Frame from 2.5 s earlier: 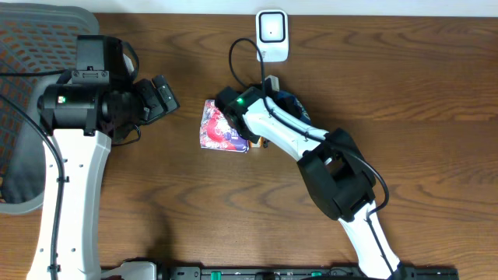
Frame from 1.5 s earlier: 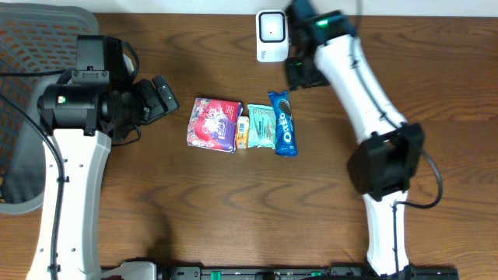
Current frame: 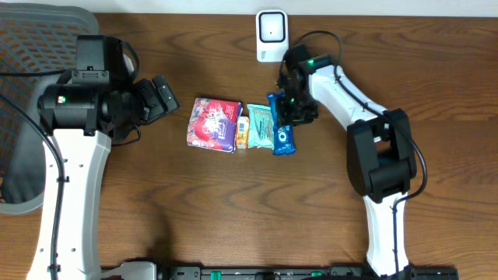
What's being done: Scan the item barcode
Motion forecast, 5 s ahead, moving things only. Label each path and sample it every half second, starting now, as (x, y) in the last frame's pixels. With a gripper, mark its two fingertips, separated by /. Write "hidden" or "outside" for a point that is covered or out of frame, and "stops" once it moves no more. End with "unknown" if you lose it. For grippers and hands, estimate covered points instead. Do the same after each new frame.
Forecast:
blue Oreo pack: (282, 124) (280, 98) (276, 66) (269, 32) (300, 33) (444, 65) (489, 119) (492, 126) stops
robot's right gripper: (279, 126)/(290, 124) (286, 119)/(286, 119) (276, 45)/(276, 45) (273, 25)/(273, 25) (308, 26)/(308, 26) (454, 62)/(454, 62) (477, 73)/outside (373, 62)/(399, 73) (278, 98)/(308, 100) (259, 122)/(284, 124) (265, 130)/(273, 131)

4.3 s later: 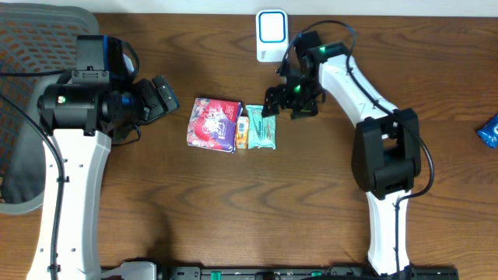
teal wipes packet: (261, 126) (266, 127) (275, 125) (282, 125) (279, 129) (279, 129) (282, 131) (284, 133) (286, 134) (290, 133) (285, 127)
robot's right gripper: (263, 115)/(290, 117) (256, 128)/(276, 129) (279, 134)/(283, 134) (270, 123)/(271, 123) (285, 116)/(308, 120) (274, 127)/(285, 127) (280, 127)/(281, 127) (285, 132)/(299, 130) (271, 132)/(289, 128) (287, 134)/(291, 133) (279, 119)/(281, 119)

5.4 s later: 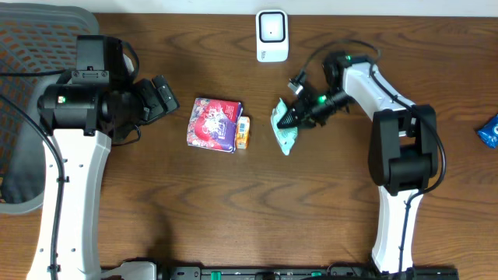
teal wipes packet: (284, 127) (302, 130) (302, 130) (303, 131) (306, 134) (306, 134) (302, 132) (298, 130) (288, 125) stops
robot's right gripper: (280, 127)/(281, 128) (310, 123)/(322, 128) (313, 125)/(325, 126) (304, 131)/(304, 131) (304, 128)/(314, 126) (298, 139)/(312, 134) (294, 135)/(307, 130) (304, 132)/(304, 132) (274, 118)/(274, 118) (286, 123)/(291, 128) (303, 112)/(322, 117)

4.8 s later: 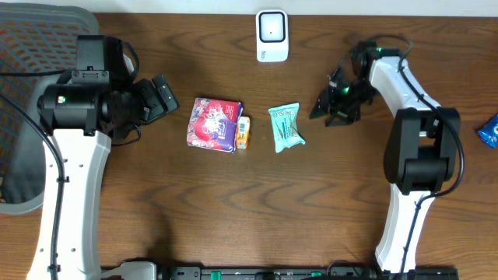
teal wipes packet: (286, 127) (286, 127) (284, 126) (290, 86) (296, 46) (343, 42) (453, 94) (474, 111) stops
robot's right gripper: (311, 117)/(325, 123) (284, 125)/(304, 128) (285, 131)/(285, 131) (271, 51)/(271, 51) (272, 32)/(272, 32) (357, 33)/(357, 33) (458, 76)/(471, 87) (426, 70)/(447, 86) (290, 87)/(310, 90) (243, 117)/(243, 117) (264, 130)/(264, 130)

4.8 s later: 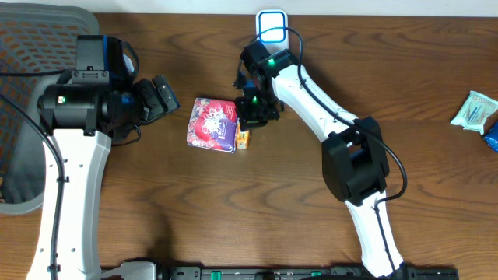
small orange tissue pack: (242, 132) (252, 134) (261, 136) (266, 135) (268, 126) (279, 128) (280, 128) (274, 129) (268, 129) (258, 152) (269, 107)
robot's right gripper: (243, 130)/(243, 130) (272, 119)/(277, 118) (250, 134)/(266, 130) (264, 134)/(264, 134) (270, 116)/(270, 116) (296, 126)/(303, 131) (291, 110)/(307, 115) (282, 133)/(283, 134) (269, 129)/(269, 129) (258, 157)/(258, 157) (264, 116)/(264, 116)

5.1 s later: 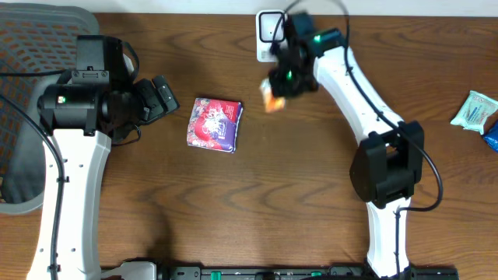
small orange tissue pack: (272, 95) hidden hidden hidden (461, 106) (446, 101) (436, 98) stops
red and purple packet: (214, 124) (214, 124) (214, 124) (214, 124) (214, 124) (214, 124) (214, 124) (226, 125) (257, 128) (287, 124) (287, 124)
robot's right gripper: (277, 91)/(277, 91) (287, 22)/(288, 22) (293, 27)/(293, 27) (436, 61)/(437, 61) (456, 82)/(491, 99) (355, 74)/(383, 87) (244, 99)/(273, 102) (226, 132)/(233, 133) (275, 127)/(275, 127) (276, 117)/(308, 108) (251, 125)/(276, 119)

